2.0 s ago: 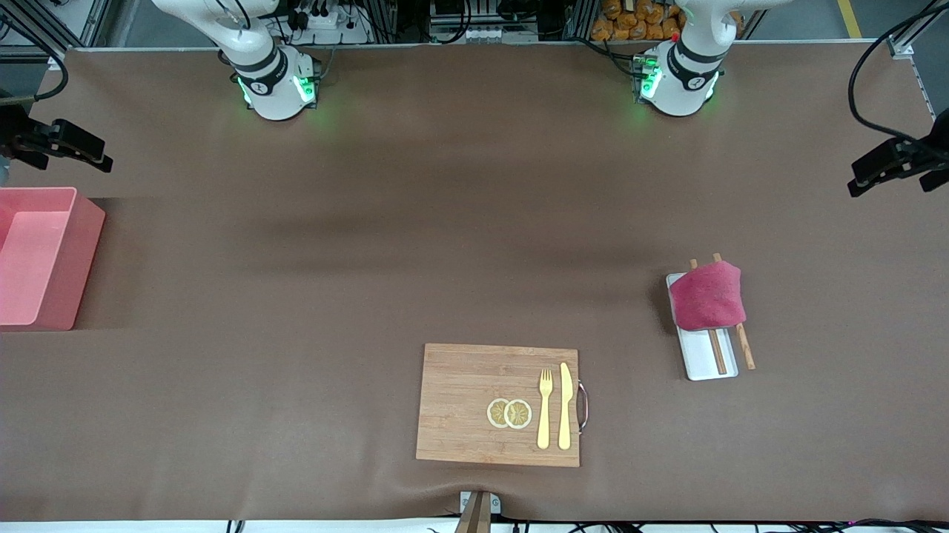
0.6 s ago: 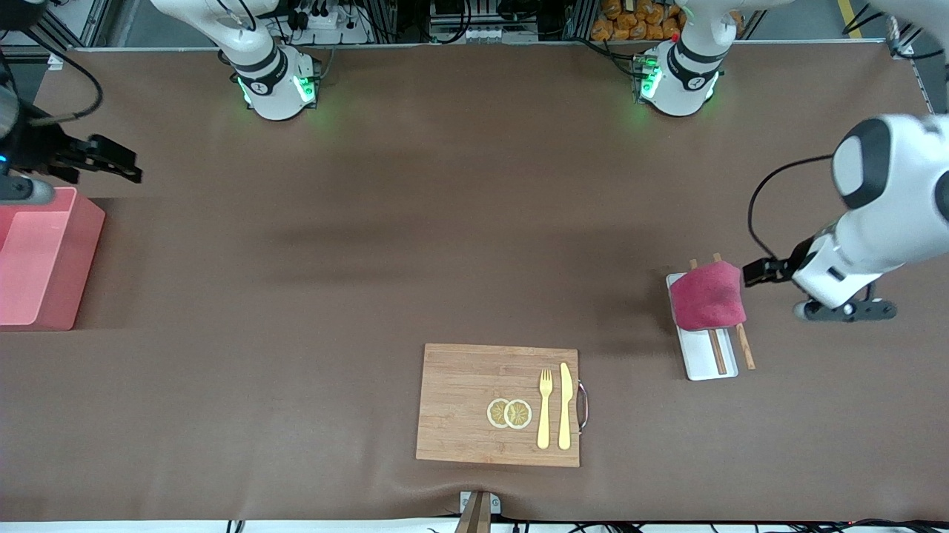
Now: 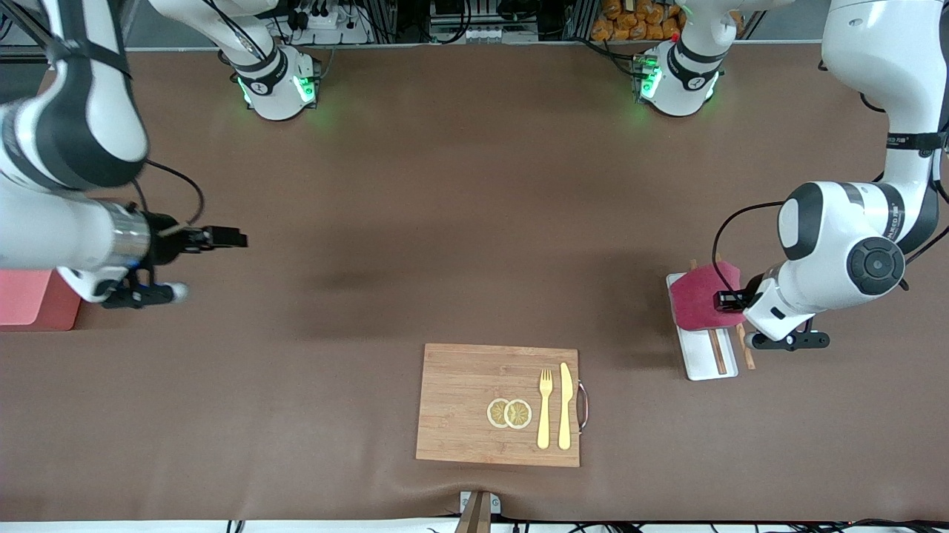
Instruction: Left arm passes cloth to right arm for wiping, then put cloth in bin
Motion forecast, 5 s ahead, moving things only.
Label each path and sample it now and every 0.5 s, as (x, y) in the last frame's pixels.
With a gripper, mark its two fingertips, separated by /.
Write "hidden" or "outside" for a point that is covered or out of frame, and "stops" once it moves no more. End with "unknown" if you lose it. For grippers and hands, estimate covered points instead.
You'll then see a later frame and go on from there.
pink cloth: (707, 296) (707, 296) (707, 296) (709, 299) (709, 305) (614, 302) (500, 277) (407, 271) (391, 272) (378, 274) (338, 282)
robot's left gripper: (720, 307)/(744, 306) (726, 308)/(740, 307) (733, 308)/(738, 308) (737, 308)/(738, 308) (733, 305)/(734, 305) (640, 289)/(641, 289) (500, 259)/(501, 258) (419, 246)/(420, 246) (379, 258)/(380, 258) (370, 258)/(370, 258) (403, 277)/(413, 256)
robot's right gripper: (201, 246)/(244, 241) (228, 261)/(269, 255) (227, 262)/(266, 257) (232, 261)/(269, 257) (233, 259)/(270, 257) (245, 253)/(280, 262) (302, 263)/(330, 285) (339, 262)/(364, 286) (362, 254)/(388, 278) (379, 262)/(387, 269) (342, 271)/(344, 272)

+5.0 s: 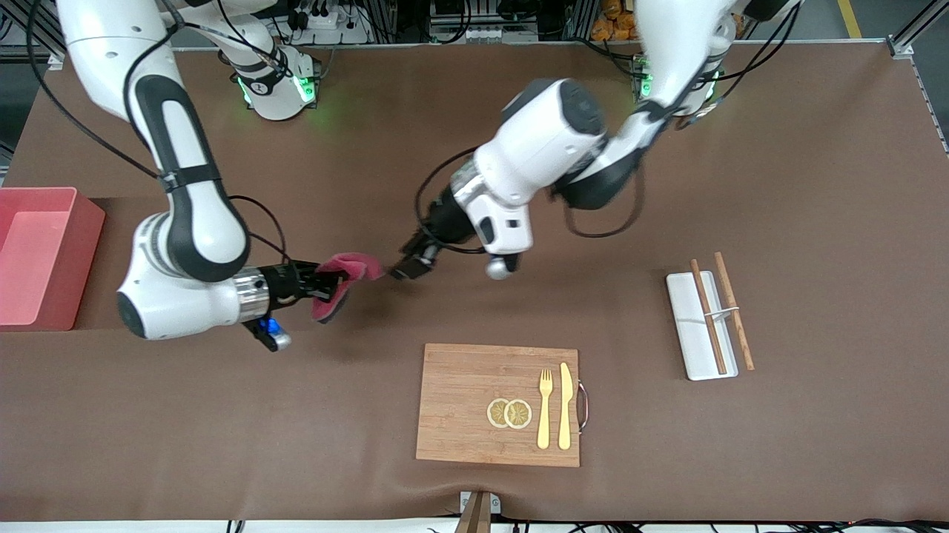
pink cloth: (342, 281) (258, 285) (147, 275) (193, 283) (238, 290) (199, 282) (94, 263) (7, 239) (19, 281) (21, 290) (21, 290)
robot's left gripper: (396, 275)/(404, 256) (583, 272)/(614, 234) (749, 225)/(803, 203) (829, 197)/(894, 189) (860, 193)/(927, 186) (864, 189)/(932, 182) (883, 182)/outside (886, 175)/outside (890, 164)/outside (891, 154)/outside (888, 154)/outside
robot's right gripper: (347, 271)/(348, 272) (258, 273)/(260, 273) (150, 266)/(152, 266) (80, 252)/(82, 252) (204, 289)/(205, 288) (251, 277)/(252, 276) (104, 255)/(106, 255) outside outside (0, 289)/(53, 267) (67, 265)/(125, 255)

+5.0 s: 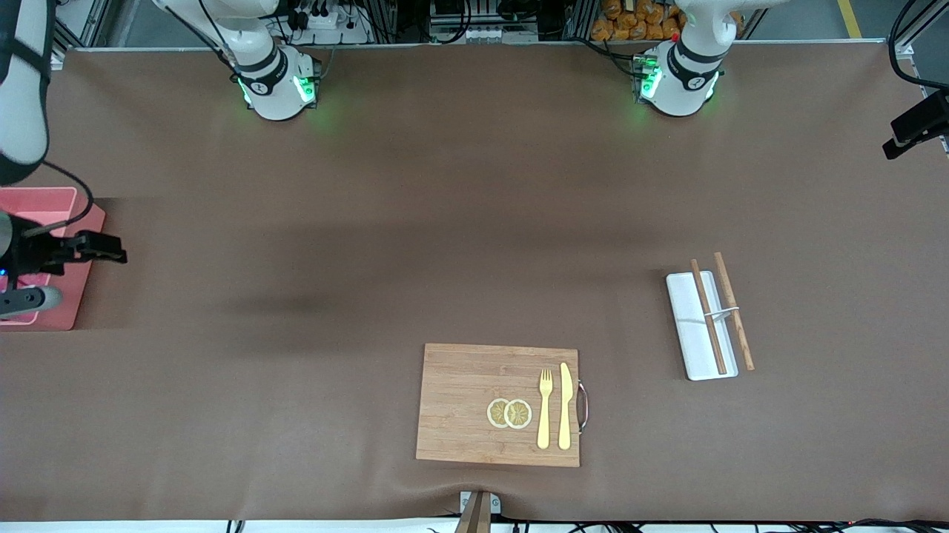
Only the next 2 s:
robot's left gripper: (889, 154)/outside (892, 145)/outside (889, 141)/outside (859, 147)/(928, 138) (821, 157)/(886, 147)
robot's right gripper: (65, 269)/(122, 258) (71, 205)/(127, 204) (59, 185)/(114, 186) (58, 186)/(114, 184) (37, 185)/(99, 182)

